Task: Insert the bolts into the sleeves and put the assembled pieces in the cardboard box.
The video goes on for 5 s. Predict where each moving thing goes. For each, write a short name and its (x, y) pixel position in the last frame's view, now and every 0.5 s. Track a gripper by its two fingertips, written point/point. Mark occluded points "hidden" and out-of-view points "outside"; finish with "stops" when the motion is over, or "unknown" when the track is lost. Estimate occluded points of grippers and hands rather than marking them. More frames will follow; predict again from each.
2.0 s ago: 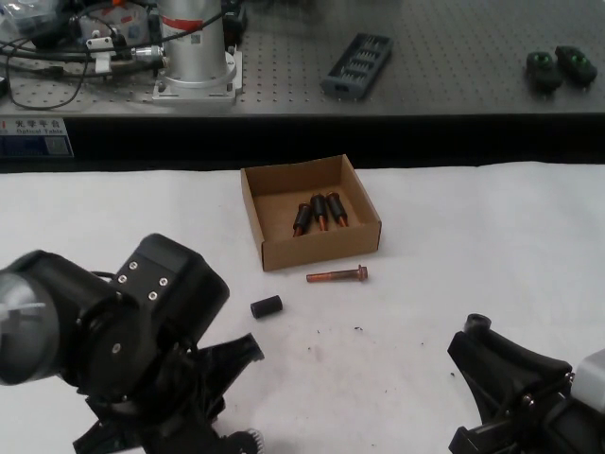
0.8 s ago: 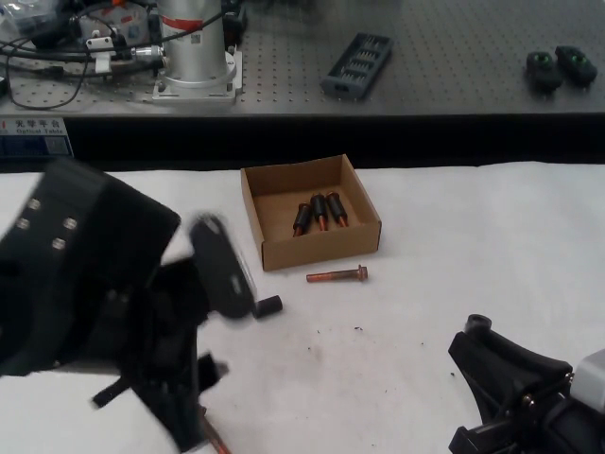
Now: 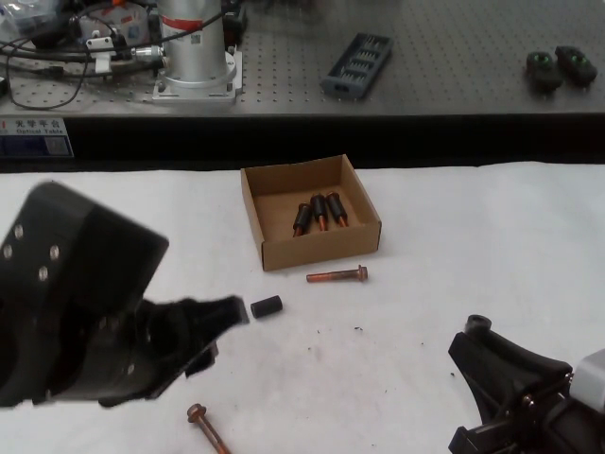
copper bolt: (211, 432) (211, 432) (212, 432) (217, 432) (224, 430) (231, 413) (237, 343) (235, 308) (230, 306) (238, 289) (248, 296)
black sleeve: (475, 330) (475, 331) (475, 331) (475, 331) (475, 331) (473, 332) (461, 336) (418, 332) (340, 331) (298, 349) (289, 361)
robot's left gripper: (165, 358)/(206, 341) (170, 414)/(208, 395) (187, 441)/(222, 421) (200, 437)/(228, 421) (215, 429)/(223, 425) (228, 408)/(236, 406) (231, 308)/(240, 310) (231, 294)/(239, 298) (226, 296)/(234, 304) (246, 291)/(254, 298) (263, 308)/(270, 315)
robot's right gripper: (465, 342)/(476, 339) (465, 342)/(476, 340) (465, 343)/(476, 340) (465, 343)/(476, 340) (465, 343)/(476, 340) (465, 343)/(476, 340) (465, 343)/(476, 340) (417, 353)/(427, 348) (326, 351)/(335, 343) (292, 369)/(299, 359) (284, 384)/(290, 373)

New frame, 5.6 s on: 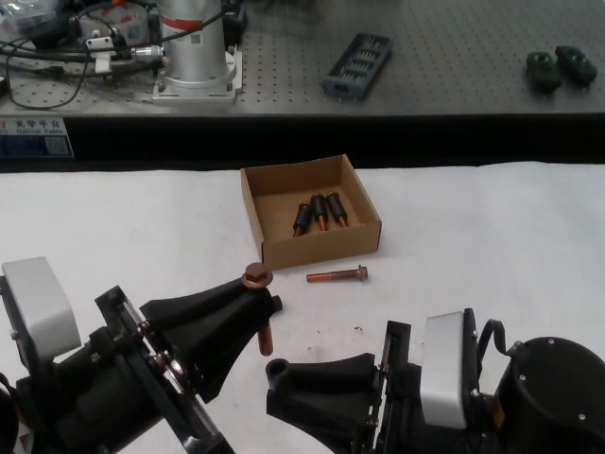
copper bolt: (260, 305) (258, 295) (273, 261) (287, 229) (297, 242) (305, 253) (306, 257) (309, 261) (313, 272) (318, 282) (321, 293)
black sleeve: (279, 375) (278, 371) (302, 335) (317, 310) (316, 311) (319, 308) (322, 306) (322, 308) (322, 312) stops
robot's left gripper: (260, 304)/(266, 310) (255, 292)/(261, 298) (282, 254)/(288, 259) (283, 223)/(289, 228) (289, 233)/(295, 236) (301, 242)/(306, 246) (302, 251)/(307, 255) (307, 255)/(312, 259) (311, 258)/(316, 263) (314, 269)/(319, 274) (319, 282)/(324, 288)
robot's right gripper: (274, 395)/(279, 382) (273, 394)/(277, 381) (306, 342)/(311, 330) (312, 327)/(316, 315) (312, 331)/(315, 318) (314, 323)/(318, 311) (318, 322)/(321, 311) (317, 328)/(320, 317) (315, 336)/(318, 324) stops

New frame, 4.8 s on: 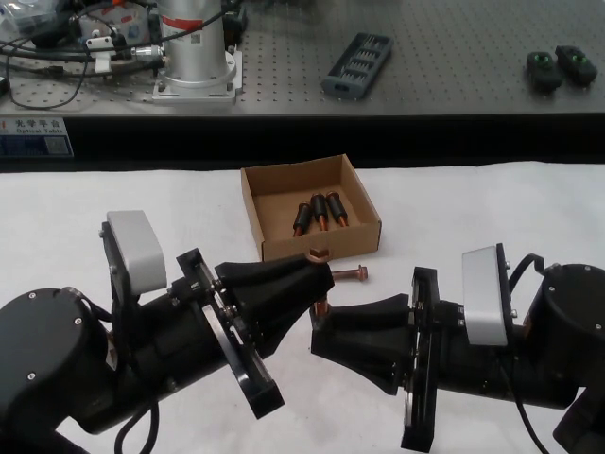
copper bolt: (320, 288) (322, 298) (322, 298) (321, 298) (321, 298) (324, 313) (327, 311) (345, 292) (355, 253) (382, 121) (378, 91)
black sleeve: (321, 319) (324, 312) (324, 309) (324, 309) (323, 308) (324, 308) (327, 306) (345, 286) (356, 246) (382, 114) (377, 85)
robot's left gripper: (320, 279)/(325, 285) (318, 289)/(323, 295) (316, 286)/(321, 292) (315, 285)/(322, 292) (306, 271)/(326, 293) (314, 277)/(336, 308) (310, 269)/(334, 303) (247, 252)/(249, 253) (177, 253)/(178, 253) (178, 261)/(179, 261) (178, 263)/(179, 263)
robot's right gripper: (316, 336)/(319, 325) (318, 326)/(322, 315) (319, 324)/(322, 314) (319, 324)/(322, 313) (319, 322)/(322, 311) (319, 322)/(322, 310) (323, 317)/(326, 306) (337, 298)/(340, 289) (350, 252)/(353, 248) (380, 110)/(389, 112) (378, 90)/(386, 92)

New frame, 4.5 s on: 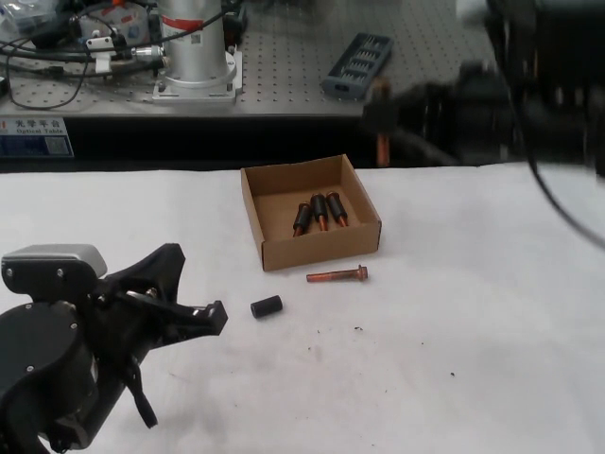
copper bolt: (382, 121) (378, 91) (352, 174) (344, 189) (327, 200) (313, 218) (309, 221) (309, 221) (309, 221) hidden hidden
black sleeve: (382, 114) (377, 85) (351, 170) (342, 185) (325, 196) (312, 216) (308, 220) (308, 220) (308, 220) hidden hidden
robot's left gripper: (178, 261)/(179, 261) (178, 263)/(179, 263) (178, 263)/(179, 263) (178, 263)/(179, 263) (178, 263)/(179, 263) (178, 263)/(179, 263) (178, 263)/(179, 263) (251, 279)/(252, 280) (317, 247)/(318, 247) (323, 217)/(337, 232) (330, 253)/(335, 267)
robot's right gripper: (380, 110)/(389, 112) (378, 90)/(386, 92) (352, 164)/(360, 166) (342, 186)/(350, 188) (323, 195)/(331, 196) (316, 199)/(338, 202) (322, 121)/(347, 121) (362, 167)/(388, 154) (410, 406)/(428, 381) outside outside

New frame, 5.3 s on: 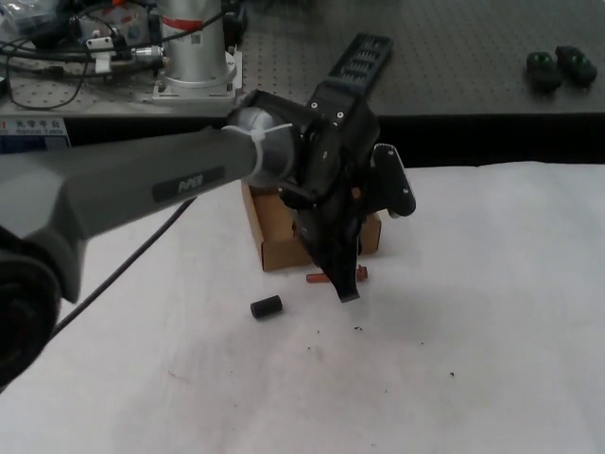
copper bolt: (338, 275) (338, 275) (338, 276) (337, 276) (337, 277) (345, 210) (306, 201) (219, 259) (161, 320) (144, 335) (134, 327)
robot's left gripper: (336, 246)/(340, 261) (335, 275)/(339, 288) (355, 271)/(358, 285) (351, 272)/(353, 286) (352, 278)/(352, 284) (381, 192)/(385, 198) (338, 157)/(344, 164) (209, 240)/(218, 244) (150, 304)/(158, 308) (135, 323)/(143, 327) (126, 317)/(135, 321)
robot's right gripper: outside outside outside outside outside outside outside (427, 401)/(447, 364) (354, 365)/(364, 335) (314, 290)/(315, 262) (293, 294)/(289, 269)

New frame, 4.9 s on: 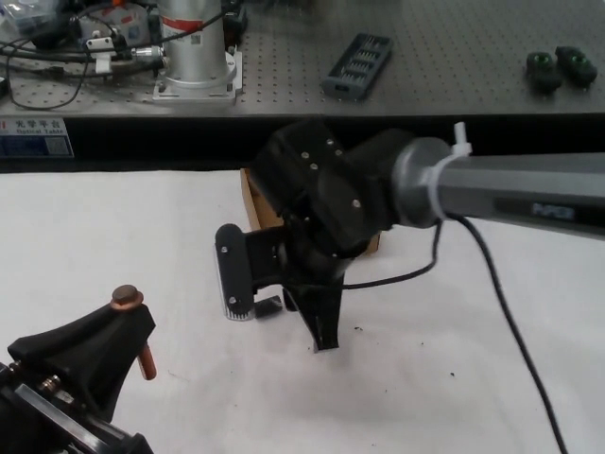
copper bolt: (137, 328) (123, 323) (109, 317) (98, 314) (94, 313) (91, 312) (97, 305) (164, 292) (281, 314) (333, 350) (344, 357)
black sleeve: (267, 306) (267, 306) (267, 306) (266, 296) (263, 269) (282, 256) (327, 287) (361, 354) (371, 406) (362, 419) (358, 416)
robot's left gripper: (128, 318)/(136, 321) (119, 313)/(128, 317) (96, 303)/(105, 307) (88, 306)/(97, 311) (87, 307)/(96, 311) (77, 303)/(87, 307) (75, 301)/(85, 305) (132, 285)/(140, 292) (291, 306)/(296, 316) (336, 349)/(341, 361) (343, 354)/(348, 365)
robot's right gripper: (300, 295)/(297, 270) (285, 301)/(280, 277) (270, 305)/(265, 282) (270, 314)/(266, 298) (280, 295)/(278, 286) (265, 224)/(269, 214) (330, 265)/(339, 255) (360, 374)/(367, 361) (375, 406)/(381, 391) (362, 427)/(368, 413) (356, 427)/(361, 412)

